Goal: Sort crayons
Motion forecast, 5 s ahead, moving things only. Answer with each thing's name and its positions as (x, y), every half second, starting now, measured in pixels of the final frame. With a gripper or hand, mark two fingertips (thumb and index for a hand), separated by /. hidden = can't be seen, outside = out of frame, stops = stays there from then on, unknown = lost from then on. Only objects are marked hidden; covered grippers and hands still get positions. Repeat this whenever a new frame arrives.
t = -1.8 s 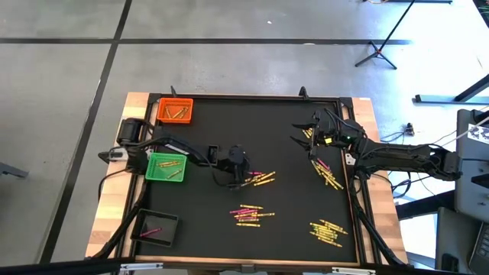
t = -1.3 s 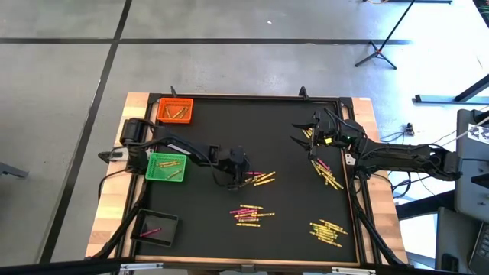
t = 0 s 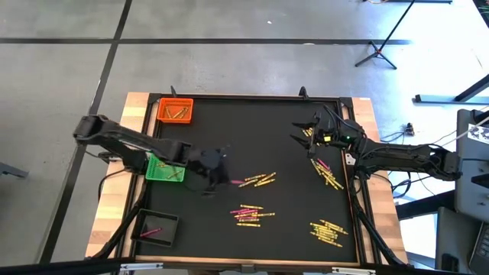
pink crayon: (235, 182) (196, 208) hidden (154, 227) stops
left gripper: (230, 180)/(229, 183) (184, 209)/(183, 212) (159, 225)/(154, 227) (167, 220)/(158, 226) (198, 200)/(191, 207) (225, 166)/(222, 174) (238, 164)/(236, 173) (251, 173)/(249, 181) (251, 174)/(249, 181) (251, 174)/(249, 179) (251, 172)/(250, 175)

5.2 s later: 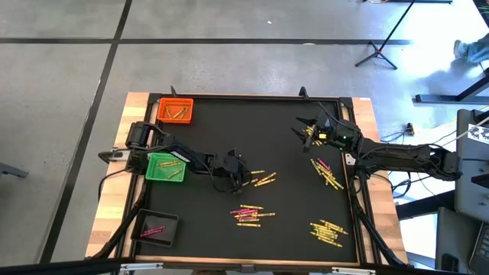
yellow crayon: (256, 172) (255, 170) (242, 163) (213, 168) hidden hidden hidden (167, 167) stops
left gripper: (251, 171)/(250, 174) (250, 169)/(249, 172) (235, 162)/(234, 165) (204, 167)/(203, 170) (190, 165)/(189, 170) (176, 163)/(175, 170) (191, 163)/(190, 170) (206, 162)/(206, 170) (227, 169)/(225, 178) (242, 180)/(239, 188) (247, 180)/(245, 187)

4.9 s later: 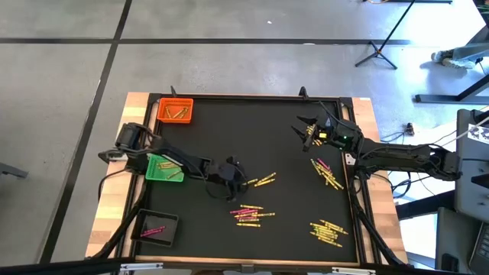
yellow crayon: (248, 183) (248, 181) (248, 180) (258, 142) (284, 110) (290, 102) hidden hidden hidden hidden hidden
left gripper: (247, 180)/(244, 187) (247, 180)/(245, 185) (247, 180)/(246, 183) (239, 170)/(238, 173) (244, 160)/(242, 166) (239, 154)/(239, 161) (238, 152)/(238, 159) stops
right gripper: (296, 116)/(291, 126) (295, 117)/(290, 127) (294, 118)/(289, 128) (295, 118)/(290, 128) (299, 116)/(293, 126) (295, 115)/(289, 125) (284, 108)/(277, 115) (282, 105)/(275, 111) (283, 103)/(277, 109) stops

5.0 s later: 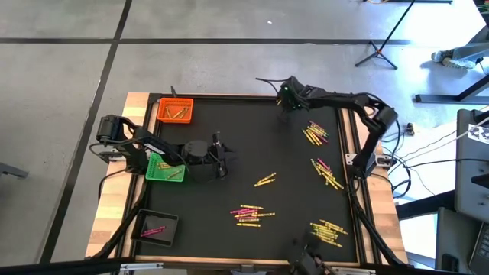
right gripper: (283, 101)/(279, 107) (293, 99)/(290, 105) (293, 100)/(289, 106) (293, 100)/(289, 106) (291, 100)/(288, 106) (289, 100)/(287, 106) (291, 100)/(290, 105) stops
hand on the right: outside outside (313, 264)/(325, 251) (314, 267)/(325, 252) (315, 263)/(323, 246) (315, 256)/(321, 238) (317, 259)/(325, 242) (318, 261)/(326, 244) (317, 262)/(327, 244) (318, 264)/(328, 246) (328, 267)/(340, 252)

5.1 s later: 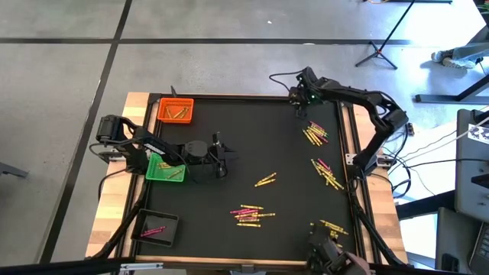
yellow crayon: hidden hidden hidden hidden (293, 104) (275, 108) (258, 115) (246, 130) (238, 142) (234, 143) (229, 140)
left gripper: (238, 150)/(238, 158) (238, 150)/(238, 158) (238, 150)/(238, 158) (238, 150)/(238, 158) (237, 147)/(239, 156) (237, 139)/(240, 149) (238, 134)/(241, 143) (237, 135)/(240, 143) (237, 139)/(238, 144) (234, 141)/(235, 144) (224, 134)/(225, 137)
right gripper: (293, 99)/(293, 105) (295, 101)/(294, 106) (295, 101)/(294, 105) (295, 102)/(294, 105) (290, 101)/(289, 104) (269, 104)/(269, 108) (252, 112)/(252, 115) (243, 128)/(243, 131) (237, 140)/(237, 144) (236, 141)/(236, 147) (242, 138)/(243, 148)

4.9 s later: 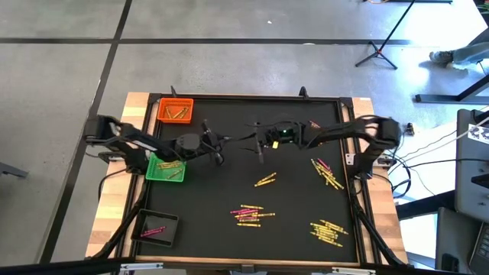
yellow crayon: (229, 140) hidden hidden hidden hidden (180, 106) stops
left gripper: (229, 137)/(230, 141) (204, 120)/(206, 123) (183, 112)/(185, 114) (182, 109)/(185, 113) (190, 105)/(193, 112) (222, 125)/(224, 132) (225, 137)/(227, 144) (229, 149)/(229, 156) (231, 159)/(231, 165) (231, 157)/(231, 164) (231, 154)/(231, 162)
right gripper: (240, 138)/(241, 148) (250, 137)/(251, 147) (250, 137)/(252, 147) (249, 137)/(251, 147) (254, 137)/(255, 147) (280, 128)/(280, 137) (277, 141)/(278, 151) (274, 155)/(277, 164) (271, 167)/(275, 176) (269, 171)/(273, 177) (270, 169)/(272, 172)

